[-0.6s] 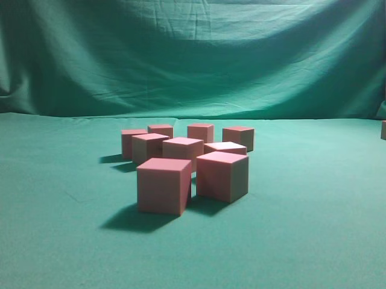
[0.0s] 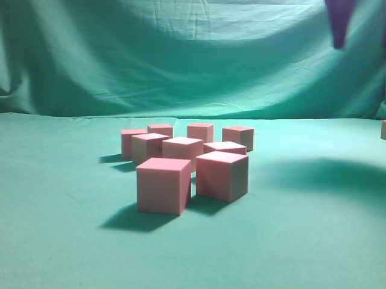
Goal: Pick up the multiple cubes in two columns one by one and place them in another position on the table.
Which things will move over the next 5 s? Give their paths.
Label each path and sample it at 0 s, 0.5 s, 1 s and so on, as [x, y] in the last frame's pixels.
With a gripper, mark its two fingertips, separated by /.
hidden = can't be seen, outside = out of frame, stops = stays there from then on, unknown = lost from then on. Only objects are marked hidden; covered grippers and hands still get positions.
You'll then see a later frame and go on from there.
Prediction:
pink cube: [384, 130] hidden hidden hidden hidden hidden [110, 97] [99, 124] [90, 155] [91, 173] [92, 178]
black robot gripper: [338, 48]/[385, 48] [356, 85]/[385, 84] [375, 122]/[385, 121] [380, 107]/[385, 106] outside outside [78, 112]/[125, 104] [70, 138]/[117, 131] [62, 168]/[110, 162] [64, 186]/[111, 177] [63, 194]/[117, 184]

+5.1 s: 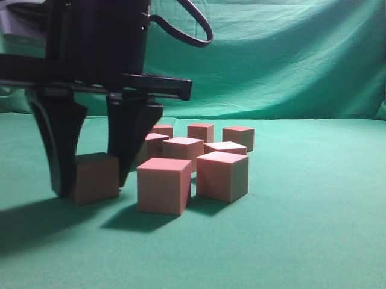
black robot gripper: [63, 195]/[118, 185] [24, 114]/[105, 113] outside outside outside outside outside outside outside outside outside

